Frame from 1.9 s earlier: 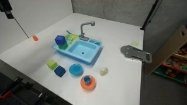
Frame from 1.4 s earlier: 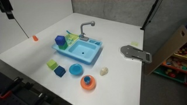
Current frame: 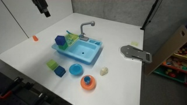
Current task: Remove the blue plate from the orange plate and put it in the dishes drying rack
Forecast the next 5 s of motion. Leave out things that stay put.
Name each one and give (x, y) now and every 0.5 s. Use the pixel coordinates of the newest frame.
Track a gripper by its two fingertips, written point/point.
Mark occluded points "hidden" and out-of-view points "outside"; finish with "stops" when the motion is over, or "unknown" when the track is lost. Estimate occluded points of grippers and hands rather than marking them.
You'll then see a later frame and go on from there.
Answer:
gripper: (49, 17)/(44, 14) (61, 24)/(57, 20) (72, 36)/(68, 31) (80, 52)/(76, 45) (81, 65)/(78, 57) (81, 66)/(78, 58) (84, 74)/(81, 65) (90, 78)/(85, 68) (90, 83)/(85, 72) (91, 87)/(86, 75) (90, 86)/(84, 74)

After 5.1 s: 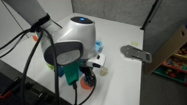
small blue cup: (87, 80) hidden hidden (90, 72) (90, 60) (87, 52) (84, 49) (83, 49) (79, 47) (75, 40) (71, 38)
gripper: (90, 86)/(84, 74) (89, 89)/(84, 77) (89, 85)/(86, 80) (90, 75)/(88, 70) (91, 63)/(89, 59) (87, 54)/(85, 51) (84, 51)/(82, 48) (84, 51)/(82, 48) (80, 49)/(78, 47) (77, 42)/(74, 40) (72, 40)/(70, 38)

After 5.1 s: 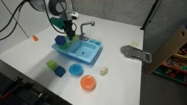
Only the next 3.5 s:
small blue cup: (70, 38) (69, 40) (69, 41) stops
gripper: (72, 40)/(69, 38) (70, 42)/(68, 40) (71, 43)/(67, 40) (74, 40)/(67, 35) (75, 33)/(68, 29) (75, 30)/(67, 26) (74, 26)/(65, 23) (68, 12)/(56, 9)

